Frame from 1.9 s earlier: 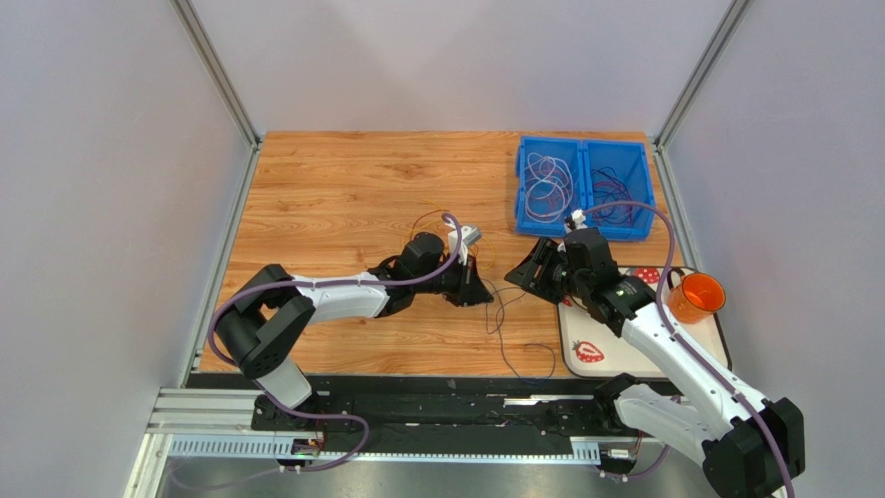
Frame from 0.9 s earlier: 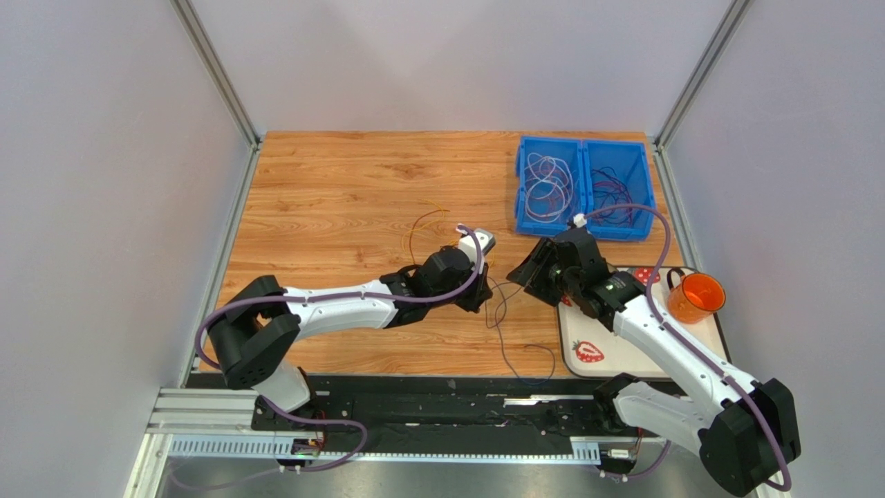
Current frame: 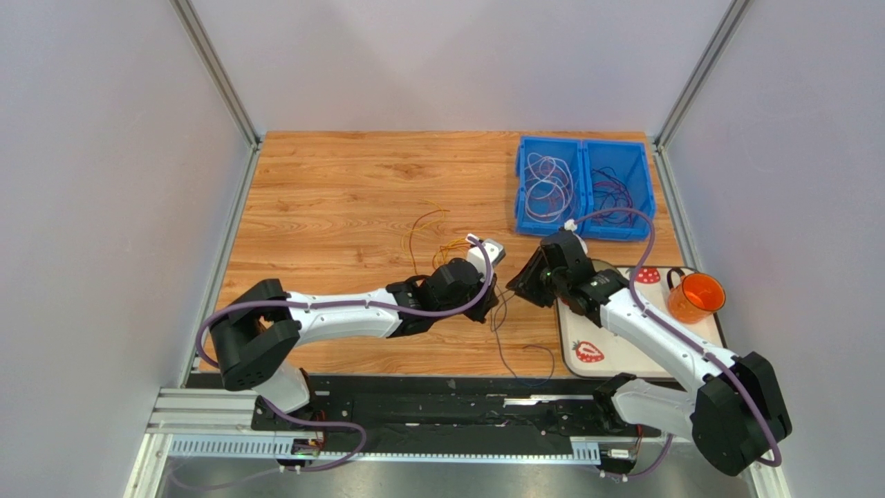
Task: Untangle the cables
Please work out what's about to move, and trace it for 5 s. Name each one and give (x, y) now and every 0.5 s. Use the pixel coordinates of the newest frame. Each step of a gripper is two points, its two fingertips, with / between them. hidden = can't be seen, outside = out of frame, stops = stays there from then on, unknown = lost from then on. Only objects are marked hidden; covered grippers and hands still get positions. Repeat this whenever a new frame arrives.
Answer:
dark blue cable: (505, 328) (507, 331) (526, 207) (598, 154) (604, 156) (621, 173) (614, 176) (611, 178) stops
robot's left gripper: (497, 301)/(497, 301) (497, 300)/(503, 304) (478, 280)/(489, 286) (459, 260)/(468, 262) (449, 265)/(460, 268) (439, 262)/(451, 264) (435, 255)/(447, 257) (434, 254)/(446, 255) stops
robot's right gripper: (508, 286)/(515, 291) (512, 285)/(512, 285) (542, 165)/(542, 165) (593, 76)/(593, 76) (618, 76)/(618, 76) (654, 79)/(654, 79) (649, 82)/(649, 82) (647, 95)/(647, 95) (626, 108)/(644, 119) (601, 133)/(619, 144) (558, 173)/(576, 181)

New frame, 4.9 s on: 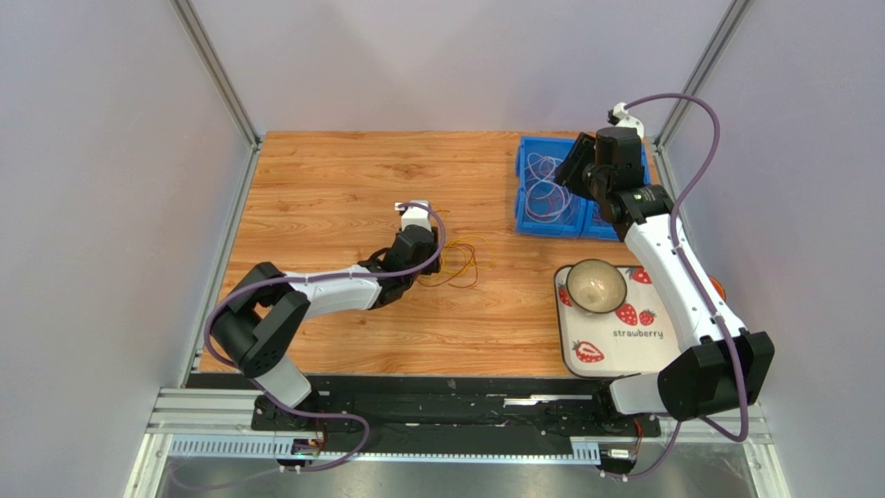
red cable: (448, 259) (448, 259) (448, 265) (452, 214) (450, 250) (445, 251) (443, 246) (462, 203) (504, 126) (567, 83) (579, 103)
yellow cable: (451, 260) (451, 260) (451, 260) (456, 250) (468, 256) (473, 258) stops
robot's left gripper: (426, 251)/(439, 252) (439, 248)/(442, 249) (443, 244)/(443, 244) (437, 144)/(437, 144) (433, 202)/(433, 202) (435, 209)/(435, 209) (438, 206)/(438, 206) (431, 217)/(445, 219) (440, 248)/(451, 250) stops
robot's right gripper: (559, 171)/(577, 179) (558, 185)/(576, 193) (555, 202)/(573, 209) (525, 228)/(541, 232) (483, 252)/(500, 253) (469, 247)/(485, 247) (471, 231)/(472, 231) (484, 169)/(484, 169) (533, 81)/(533, 81) (598, 42)/(598, 42) (613, 61)/(613, 61)

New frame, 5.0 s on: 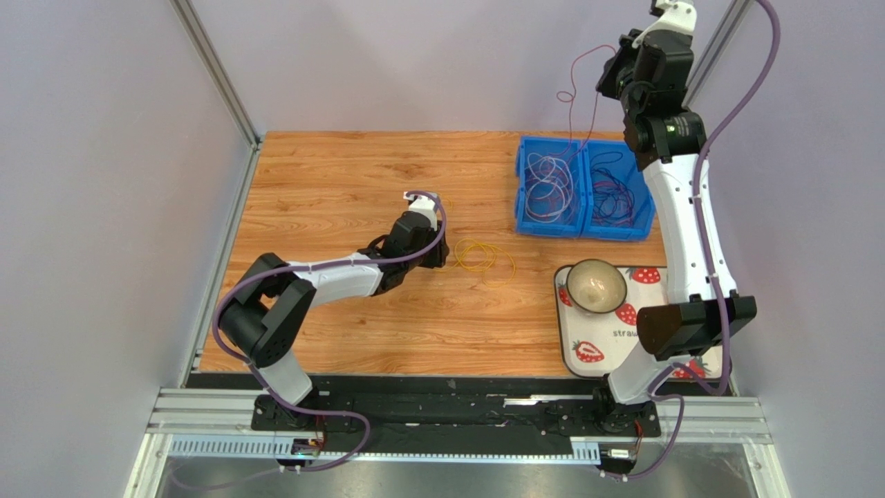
red cable: (579, 105) (563, 140) (551, 170) (548, 185) stops
yellow cable: (478, 257) (478, 257) (478, 257) (478, 257) (478, 257) (478, 257) (478, 255) (477, 249) (478, 251) (478, 252) (480, 230)
robot's left gripper: (436, 248)/(448, 250) (437, 249)/(448, 250) (437, 248)/(448, 250) (438, 249)/(449, 250) (445, 250)/(456, 252) (454, 247)/(461, 248) (459, 249)/(459, 249) (456, 218)/(456, 218) (460, 220)/(460, 220) (463, 222)/(463, 222) (453, 221)/(465, 225)
robot's right gripper: (611, 65)/(611, 65) (583, 117)/(583, 117) (568, 148)/(569, 148) (560, 153)/(574, 158) (567, 147)/(582, 153) (563, 172)/(579, 178) (561, 192)/(577, 198) (517, 225)/(537, 226) (492, 230)/(510, 230) (493, 234)/(496, 234) (495, 215)/(495, 215)

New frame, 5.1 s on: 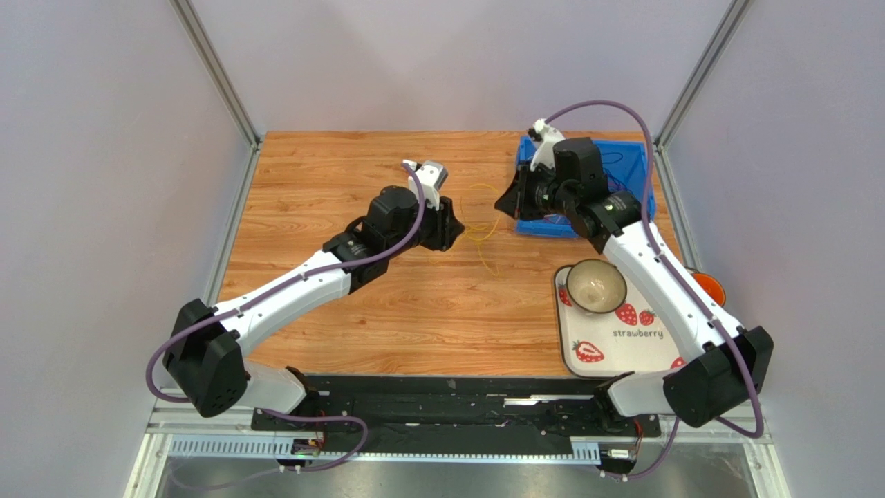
yellow cable: (480, 225) (503, 155) (548, 101) (590, 61) (630, 52) (695, 41) (659, 76) (646, 104) (629, 150) (617, 178) (611, 185)
robot's left gripper: (450, 223)/(463, 228) (431, 253)/(445, 257) stops
robot's right gripper: (497, 205)/(497, 205) (530, 124)/(530, 124) (586, 59)/(586, 59) outside outside outside outside (707, 18)/(707, 18) (672, 97)/(672, 97) (658, 138)/(658, 138) (641, 135)/(667, 164)

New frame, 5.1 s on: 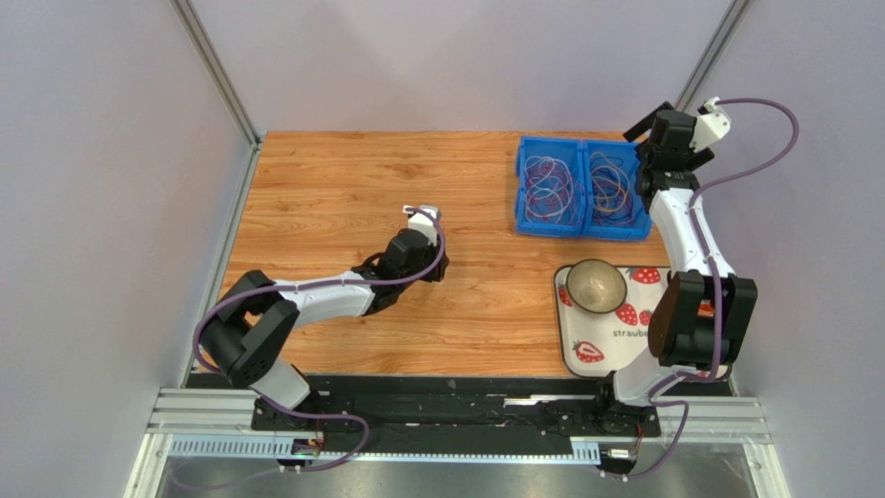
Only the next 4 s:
robot's left gripper: (436, 258)/(448, 260) (435, 257)/(447, 260) (431, 254)/(443, 256) (423, 258)/(435, 260) (419, 255)/(431, 256) (353, 224)/(369, 225) (292, 256)/(312, 254) (306, 233)/(330, 235) (298, 232)/(335, 234)
robot's right gripper: (644, 131)/(670, 161) (633, 121)/(660, 149) (584, 194)/(616, 212) (590, 230)/(627, 244) (573, 246)/(610, 250) stops

